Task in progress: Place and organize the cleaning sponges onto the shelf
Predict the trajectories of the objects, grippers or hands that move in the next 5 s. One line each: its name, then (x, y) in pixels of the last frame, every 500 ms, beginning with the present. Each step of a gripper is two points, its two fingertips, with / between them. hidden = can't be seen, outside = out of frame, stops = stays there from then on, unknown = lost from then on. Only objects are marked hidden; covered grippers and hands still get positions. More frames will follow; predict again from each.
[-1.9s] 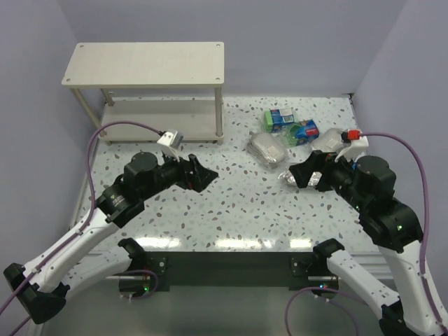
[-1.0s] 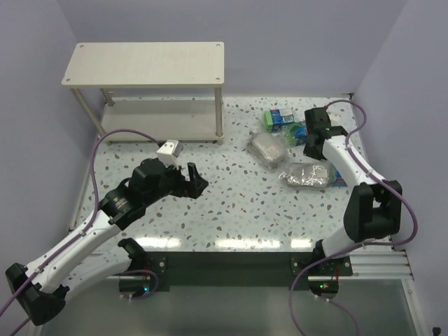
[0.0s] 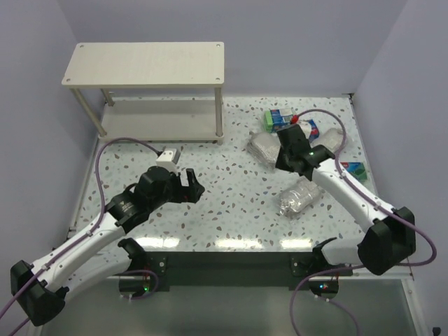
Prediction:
silver sponge in clear wrapper: (299, 196) (299, 196) (278, 215) (279, 216) (268, 220) (240, 229) (225, 232) (224, 233) (226, 232) (200, 189) (180, 148)
robot's left gripper: (181, 186)/(203, 188) (185, 185)/(206, 188) (183, 187)/(205, 190) (184, 187)/(206, 189) (185, 188)/(207, 190) (186, 194)/(207, 197) (186, 206)/(207, 211) (189, 223)/(207, 226) (206, 224)/(207, 225) (186, 189)/(186, 189) (162, 152)/(162, 152)
robot's right gripper: (282, 163)/(282, 163) (319, 179)/(319, 179) (257, 193)/(257, 193) (286, 172)/(286, 172) (302, 202)/(302, 202) (232, 214)/(232, 214) (238, 198)/(238, 198) (256, 211)/(256, 211) (258, 215)/(258, 215) (258, 212)/(258, 212) (261, 210)/(261, 210)

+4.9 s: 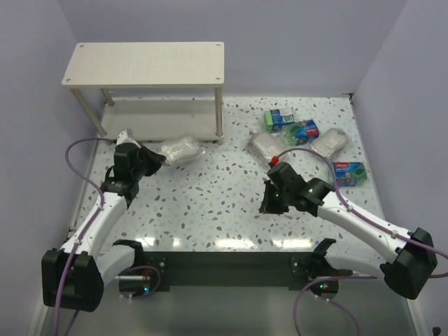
silver sponge in clear wrapper: (181, 150) (178, 130) (144, 116) (124, 118) stops
silver sponge in clear wrapper: (267, 148) (267, 148) (267, 148) (267, 148) (267, 148) (267, 148) (267, 148) (267, 148) (270, 148) (252, 179) (219, 199)
robot's left gripper: (163, 157)/(163, 157) (165, 137)/(165, 137) (140, 122)/(140, 122) (116, 131)/(116, 131) (118, 132)/(118, 132) (121, 141)/(119, 128) (128, 147)/(129, 131) (152, 169)/(160, 160) (162, 185)/(171, 179) (165, 188)/(174, 183) (179, 196)/(190, 192)
robot's right gripper: (261, 210)/(261, 210) (262, 210)/(262, 210) (264, 210)/(264, 210) (262, 208)/(262, 208) (263, 210)/(263, 210) (263, 209)/(264, 209) (261, 202)/(270, 203) (254, 142)/(277, 141) (259, 138)/(280, 132) (252, 162)/(270, 166) (215, 184)/(227, 200)

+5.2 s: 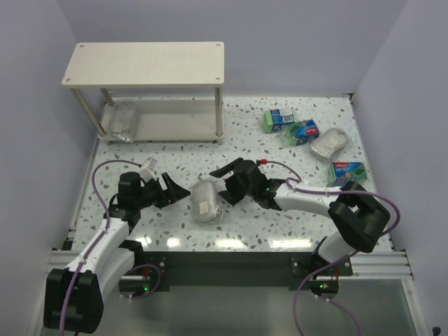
silver sponge in clear wrapper: (206, 201) (210, 201) (214, 200) (214, 199) (203, 197) (203, 197) (207, 197) (207, 194) (183, 150) (164, 117) (158, 105)
robot's left gripper: (178, 196)/(189, 192) (181, 196)/(181, 196) (201, 190)/(201, 190) (214, 169)/(214, 169) (185, 176)/(195, 175) (177, 192)/(190, 191) (186, 203)/(196, 202) (190, 197)/(190, 197) (169, 162)/(169, 162) (154, 128)/(155, 128) (152, 122)/(152, 122)
robot's right gripper: (211, 174)/(219, 192) (236, 184)/(239, 185) (241, 209)/(241, 209) (226, 213)/(226, 213) (203, 213)/(203, 213) (209, 215)/(209, 215) (213, 216)/(213, 216) (217, 209)/(217, 209) (243, 192)/(243, 192) (246, 197)/(246, 197) (251, 196)/(251, 196)

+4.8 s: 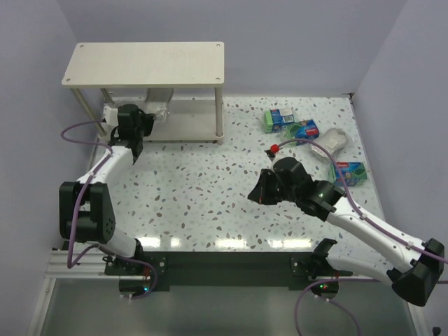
silver sponge in clear wrapper: (159, 101) (157, 111) (156, 118) stops
blue and green sponge pack: (348, 174) (348, 174) (348, 174) (348, 174) (348, 174) (340, 180) (315, 179) (287, 175) (279, 174) (279, 174) (277, 177)
robot's left gripper: (152, 116)/(152, 116) (149, 128)/(149, 128) (152, 142)/(156, 126) (178, 158)/(187, 145) (192, 178)/(203, 173) (192, 185)/(203, 180) (191, 188)/(202, 183) (190, 193)/(201, 188) (203, 188)/(215, 186) (249, 158)/(262, 162) (265, 162)/(271, 165)
robot's right gripper: (249, 196)/(249, 196) (251, 196)/(251, 196) (252, 193)/(259, 193) (302, 164)/(319, 177) (353, 163)/(361, 184) (352, 164)/(357, 180) (322, 183)/(324, 188) (273, 184)/(277, 189) (269, 169)/(279, 176) (292, 169)/(309, 179) (296, 174)/(314, 184)

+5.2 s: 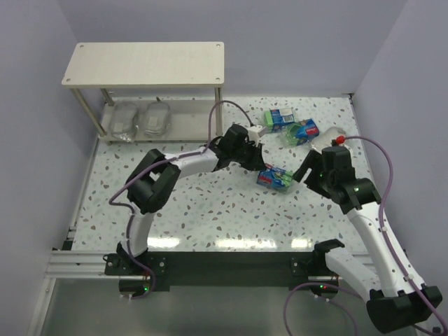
blue and green sponge pack: (275, 178) (242, 195) (235, 206) (240, 213) (241, 215) (241, 215) (237, 209) (234, 202) (230, 199) (226, 197) (225, 196)
robot's left gripper: (264, 167)/(265, 168) (223, 185)/(223, 185) (220, 198)/(222, 197) (214, 191)/(221, 184) (212, 178)/(217, 175) (231, 182)/(232, 182) (227, 201)/(228, 201) (225, 211)/(226, 211) (200, 196)/(204, 196) (218, 185)/(220, 185) (211, 192)/(213, 192)
robot's right gripper: (295, 174)/(313, 184) (278, 180)/(295, 186) (263, 190)/(280, 190) (254, 194)/(271, 191) (256, 200)/(256, 200) (244, 236)/(244, 236) (241, 224)/(241, 224) (240, 200)/(240, 200) (236, 196)/(236, 196) stops

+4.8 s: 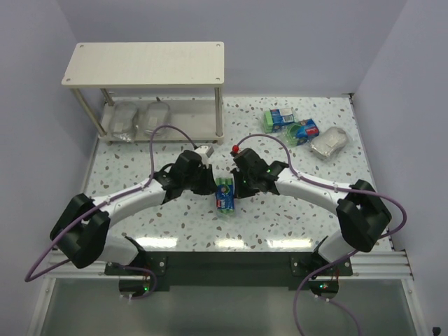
blue and green sponge pack: (225, 196) (225, 196) (225, 196) (222, 196) (218, 196) (220, 195) (225, 194) (226, 193) (228, 192) (233, 190) (234, 188)
robot's left gripper: (216, 188)/(218, 189) (196, 206)/(197, 206) (219, 186)/(219, 187) (221, 190)/(222, 190) (197, 206)/(198, 206) (209, 193)/(209, 193) (223, 174)/(224, 174) (203, 184)/(215, 183) (209, 197)/(219, 193) (218, 191)/(224, 189) (219, 187)/(219, 187)
robot's right gripper: (236, 195)/(236, 195) (236, 195)/(236, 195) (236, 195)/(236, 195) (236, 195)/(236, 195) (236, 195)/(236, 195) (235, 198)/(235, 198) (224, 205)/(224, 205) (232, 200)/(245, 198) (237, 202)/(253, 199) (240, 203)/(255, 201) (244, 202)/(258, 201)

